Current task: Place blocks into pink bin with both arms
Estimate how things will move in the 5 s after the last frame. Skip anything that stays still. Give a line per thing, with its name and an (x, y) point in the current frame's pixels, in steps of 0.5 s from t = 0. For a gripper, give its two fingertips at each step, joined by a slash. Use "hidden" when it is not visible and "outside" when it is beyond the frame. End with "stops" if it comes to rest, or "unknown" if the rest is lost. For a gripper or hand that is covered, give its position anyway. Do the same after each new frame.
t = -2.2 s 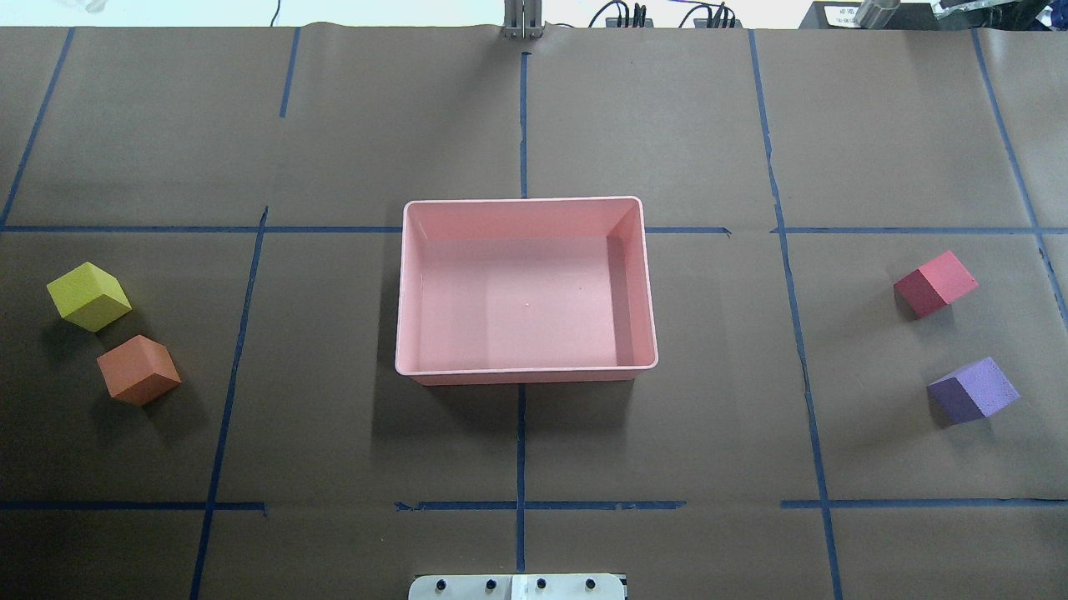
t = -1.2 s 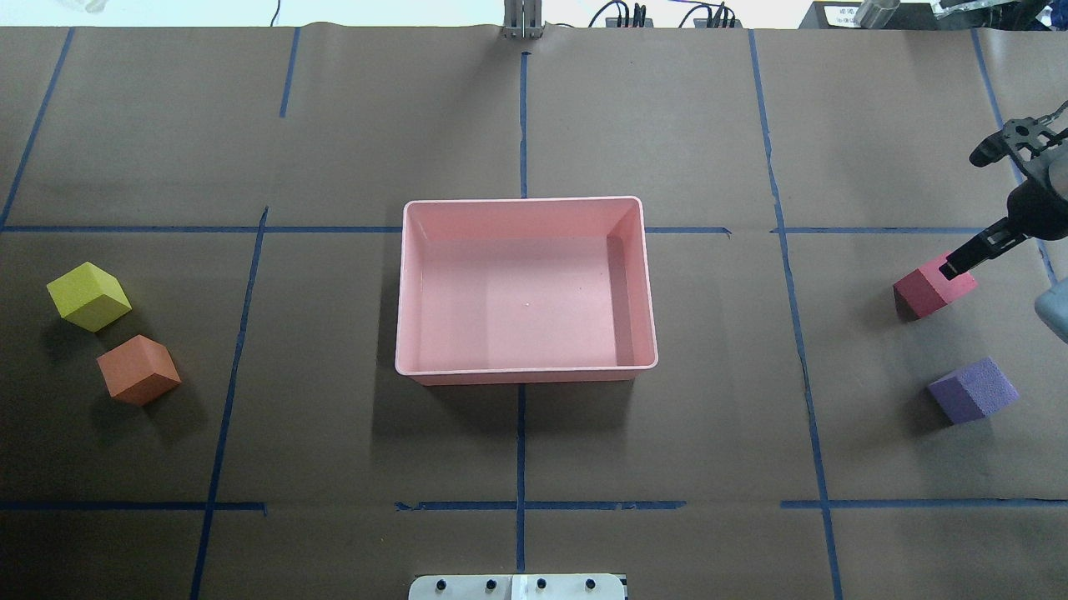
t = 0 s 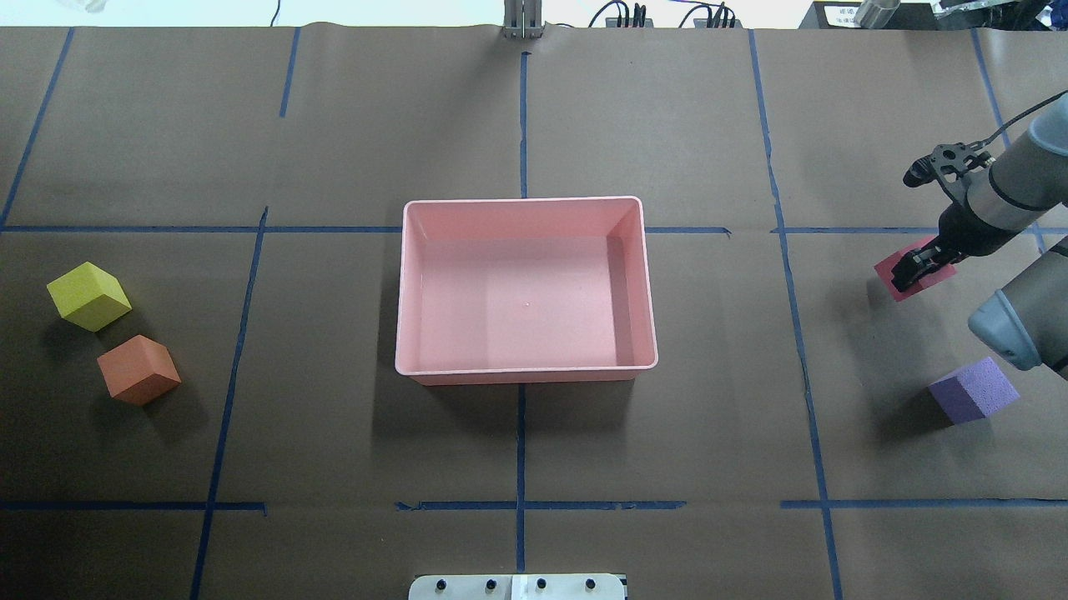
red block: (914, 268) (769, 279) (624, 289) (516, 300) (506, 313) (495, 326) stops
yellow block: (88, 295) (88, 295) (88, 295) (88, 295) (88, 295) (88, 295) (92, 296) (98, 298) (104, 300) (166, 251) (251, 204)
robot's left gripper: outside outside outside outside outside (26, 239)/(57, 280) (44, 258)/(73, 298) (66, 282)/(92, 322) (94, 287)/(113, 312) (151, 245)/(175, 262) (233, 200)/(264, 204)
robot's right gripper: (894, 285)/(927, 271) (754, 233)/(794, 228) (579, 239)/(624, 247) (487, 260)/(556, 277) (526, 263)/(598, 269) (587, 255)/(659, 253) (598, 258)/(670, 255) (606, 261)/(678, 259) (636, 248)/(707, 242) (747, 236)/(814, 219) (916, 268)/(976, 239)

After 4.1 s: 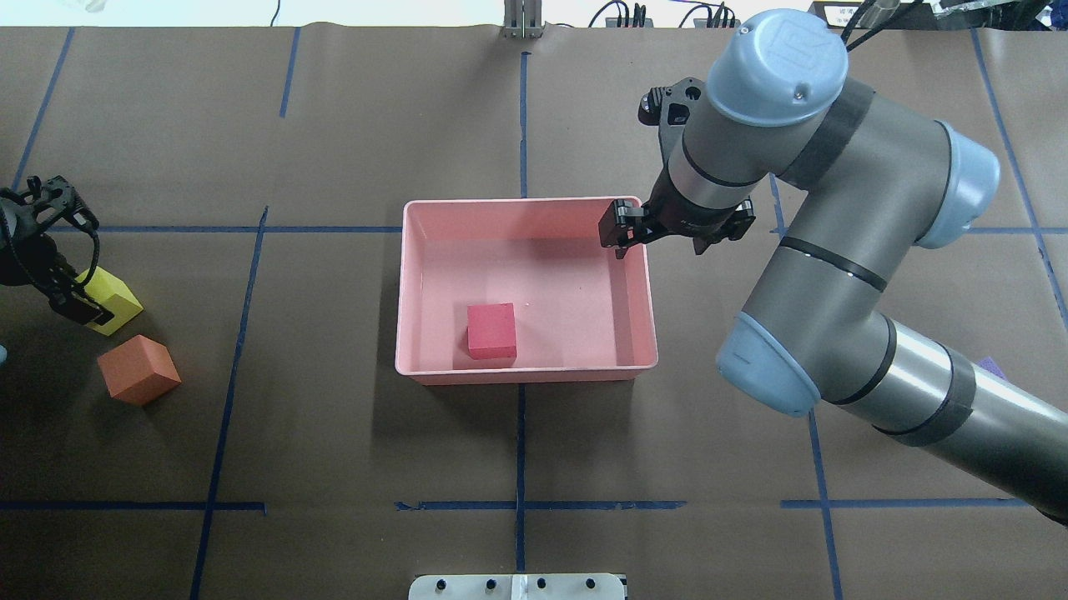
yellow block: (105, 300) (178, 241) (277, 209) (412, 239) (466, 262) stops
purple block: (973, 390) (973, 390) (973, 390) (973, 390) (973, 390) (973, 390) (970, 390) (950, 379) (847, 345) (679, 297) (590, 325)
robot's left gripper: (103, 283)/(121, 306) (161, 236)/(186, 252) (254, 199)/(286, 202) (392, 244)/(444, 241) (401, 256)/(474, 252) (401, 257)/(474, 253) (401, 258)/(474, 255) (377, 265)/(449, 269) (275, 264)/(335, 296) (154, 275)/(200, 322) (105, 307)/(142, 356)
robot's right gripper: (649, 245)/(720, 238) (774, 238)/(839, 219) (937, 276)/(996, 245) (1014, 336)/(1066, 300) (1004, 366)/(1055, 335) (961, 389)/(1010, 364) (952, 409)/(999, 384) (929, 393)/(963, 381) (810, 320)/(853, 319) (644, 284)/(695, 293) (576, 279)/(650, 293)

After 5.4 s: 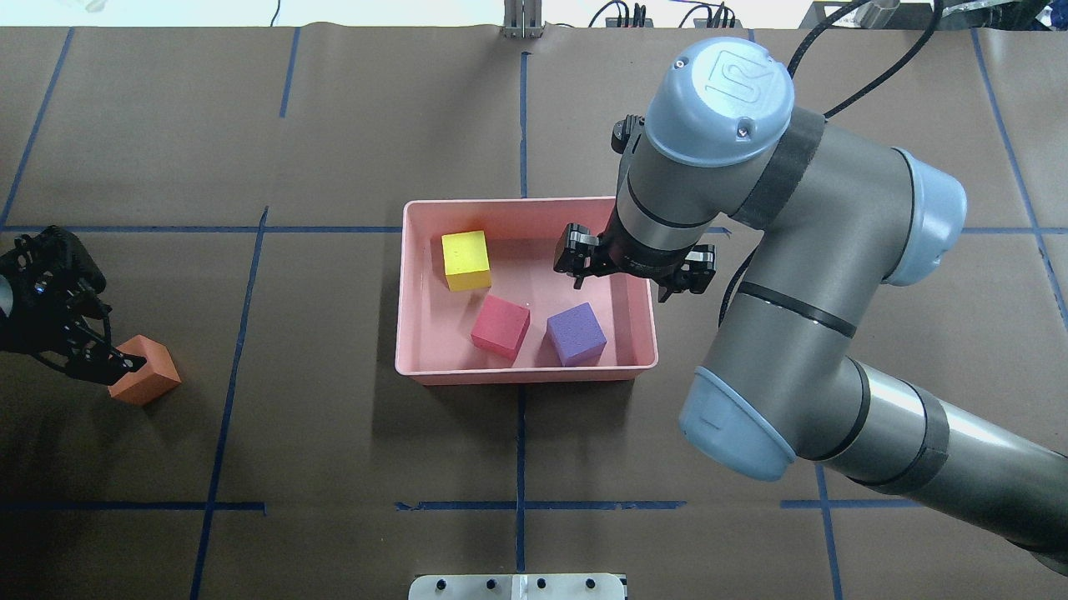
orange block: (144, 370) (144, 370) (145, 369) (149, 374) (162, 369) (226, 293) (313, 276) (399, 323) (441, 345) stops
robot's left gripper: (107, 313)/(139, 362) (106, 326)/(138, 373) (122, 351)/(149, 397) (140, 360)/(162, 398) (164, 346)/(181, 374) (226, 264)/(254, 285) (341, 219)/(382, 227) (394, 254)/(462, 260) (339, 246)/(405, 261) (132, 166)/(189, 199) outside
robot's right gripper: (580, 282)/(656, 294) (592, 286)/(668, 298) (597, 288)/(673, 300) (603, 291)/(679, 301) (638, 281)/(713, 276) (750, 236)/(820, 218) (915, 211)/(974, 184) (1020, 220)/outside outside outside outside

